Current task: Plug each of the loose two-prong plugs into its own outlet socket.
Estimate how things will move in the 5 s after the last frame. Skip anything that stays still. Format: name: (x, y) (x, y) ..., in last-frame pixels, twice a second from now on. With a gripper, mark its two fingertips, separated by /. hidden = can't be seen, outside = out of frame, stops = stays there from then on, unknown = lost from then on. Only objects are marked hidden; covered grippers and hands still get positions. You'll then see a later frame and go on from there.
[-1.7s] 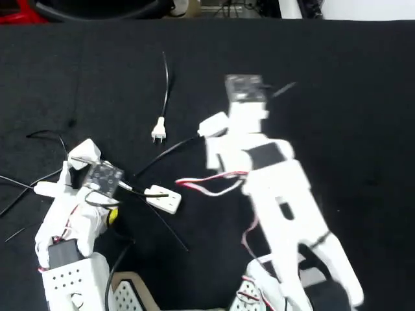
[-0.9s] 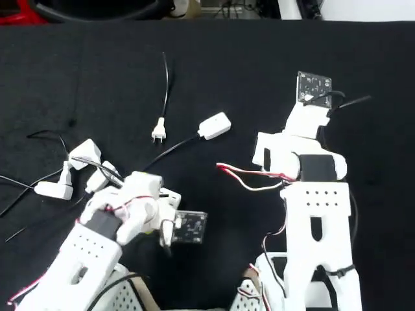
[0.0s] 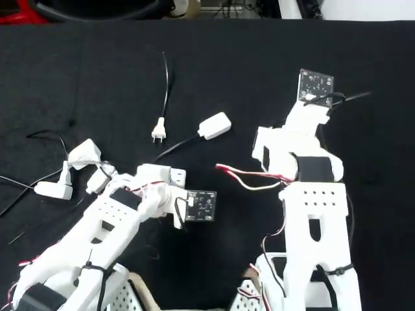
white outlet socket with black cord: (167, 177) hidden hidden hidden hidden (177, 179) stops
white two-prong plug with black cord: (283, 130) (281, 131) (279, 131) (278, 132) (278, 132) (240, 143) (194, 158) (181, 165) (192, 164) (197, 158) (220, 146)
left gripper: (154, 183)/(156, 201) (157, 182)/(159, 199) (160, 181)/(162, 198) (162, 180)/(167, 195) (164, 179)/(174, 191) (160, 179)/(173, 188) (141, 186)/(155, 198) (122, 191)/(135, 204) (121, 197)/(136, 212) (129, 188)/(146, 202) (146, 184)/(162, 198)
right gripper: (278, 137)/(286, 139) (275, 137)/(284, 139) (273, 138)/(282, 139) (272, 138)/(281, 139) (272, 138)/(281, 139) (237, 150)/(245, 148) (192, 165)/(199, 161) (179, 172)/(186, 167) (189, 170)/(197, 167) (194, 164)/(202, 162) (216, 152)/(224, 150)

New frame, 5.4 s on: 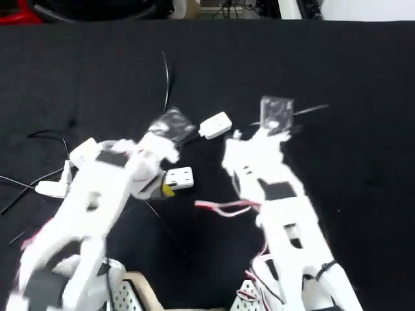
white two-prong plug with black cord: (237, 137) (256, 137) (263, 135) (270, 134) (229, 135) (186, 137) (168, 148) (166, 164) (165, 169) (177, 164) (184, 162)
left gripper: (158, 181)/(174, 194) (165, 181)/(181, 195) (172, 180)/(189, 194) (178, 180)/(198, 194) (169, 186)/(188, 201) (151, 179)/(176, 197) (146, 173)/(170, 189) (152, 179)/(164, 186) (153, 180)/(162, 185) (148, 191)/(157, 196) (141, 195)/(150, 201)
right gripper: (233, 143)/(241, 142) (252, 142)/(260, 143) (259, 141)/(267, 141) (266, 140)/(274, 140) (227, 142)/(235, 140) (184, 145)/(192, 141) (167, 154)/(174, 151) (166, 170)/(173, 165) (165, 175)/(172, 170) (175, 168)/(182, 162) (181, 166)/(187, 160)

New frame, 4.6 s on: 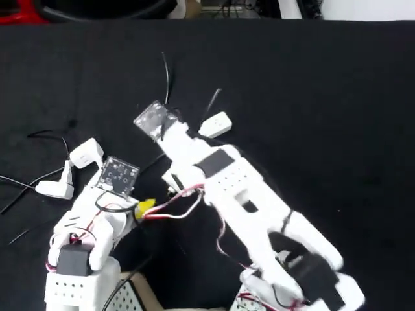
white outlet socket with black cord: (180, 178) (180, 178) (180, 179) (182, 181) (182, 182) (182, 181) (183, 180) (184, 179) hidden hidden (91, 136)
white two-prong plug with black cord: (182, 162) (185, 163) (186, 165) (187, 167) (189, 170) (189, 168) (191, 168) (191, 167) hidden hidden hidden
left gripper: (147, 194)/(156, 200) (140, 195)/(148, 201) (138, 196)/(146, 201) (138, 196)/(146, 201) (138, 196)/(146, 201) (154, 196)/(165, 206) (164, 189)/(178, 202) (177, 174)/(193, 188) (179, 171)/(190, 181) (161, 163)/(170, 170) (103, 134)/(113, 139)
right gripper: (179, 165)/(185, 159) (182, 166)/(188, 160) (183, 168)/(190, 162) (184, 170)/(191, 164) (185, 172)/(192, 167) (195, 176)/(205, 163) (229, 163)/(241, 153) (255, 158)/(267, 151) (259, 159)/(271, 153) stops

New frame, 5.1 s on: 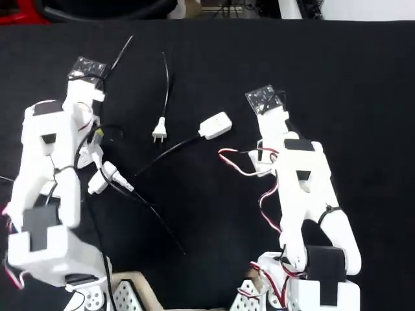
white outlet socket with black cord: (91, 136) (77, 132) stops
white two-prong plug with black cord: (160, 128) (160, 128) (160, 128) (160, 128) (158, 130) (154, 137) (160, 148) (162, 150) (162, 149) (160, 149) (157, 150)
left gripper: (91, 128)/(102, 133) (71, 131)/(90, 137) (62, 144)/(83, 150) (67, 158)/(91, 162) (70, 163)/(96, 167) stops
right gripper: (258, 160)/(270, 154) (226, 155)/(239, 148) (159, 139)/(175, 139) (156, 122)/(171, 124) (154, 118)/(165, 120) (151, 123)/(158, 124) (155, 137)/(163, 134) (156, 140)/(163, 136) (155, 140)/(162, 136) (153, 139)/(160, 136) (151, 140)/(158, 136)

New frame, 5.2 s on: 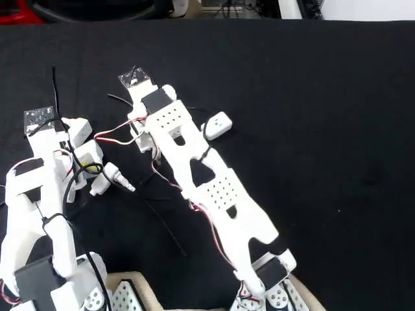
white two-prong plug with black cord: (156, 151) (162, 146) (186, 148) (208, 163) hidden hidden (186, 175) (251, 141) (259, 138) (265, 135) (265, 135)
left gripper: (73, 164)/(99, 168) (73, 164)/(99, 168) (75, 163)/(101, 167) (84, 157)/(115, 160) (99, 143)/(142, 145) (125, 144)/(172, 153) (123, 142)/(168, 152) (132, 136)/(174, 147) (151, 143)/(182, 158) (166, 149)/(188, 166) (163, 148)/(182, 162)
right gripper: (150, 141)/(158, 137) (156, 136)/(163, 132) (180, 141)/(187, 137) (192, 167)/(199, 162) (168, 185)/(174, 179) (163, 193)/(170, 186) (187, 180)/(194, 174) (250, 146)/(259, 143) (256, 143)/(264, 141) (261, 140)/(269, 139) (261, 140)/(269, 139)

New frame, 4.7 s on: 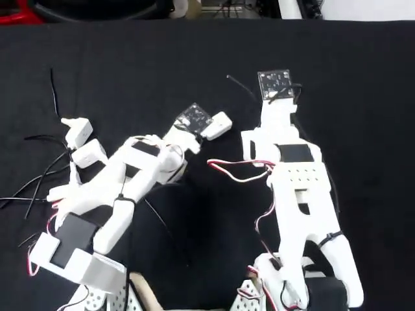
white two-prong plug with black cord: (265, 135) (265, 135) (265, 135) (263, 135) (262, 135) (239, 136) (213, 137) (200, 136) (204, 134) (207, 138) (205, 142)
white outlet socket with black cord: (214, 126) (214, 126) (214, 126) (214, 126) (209, 136) (200, 150) stops
left gripper: (165, 149)/(186, 165) (161, 148)/(179, 161) (165, 150)/(180, 160) (173, 154)/(184, 161) (164, 170)/(171, 176) (148, 191)/(154, 196) (146, 203)/(151, 208) (141, 205)/(147, 210) (135, 198)/(140, 201) stops
right gripper: (261, 140)/(269, 139) (261, 140)/(269, 139) (261, 140)/(269, 139) (259, 140)/(268, 139) (258, 140)/(267, 139) (237, 141)/(245, 139) (212, 143)/(220, 139) (199, 142)/(207, 138) (202, 141)/(210, 137) (205, 144)/(212, 139) (204, 147)/(210, 141)

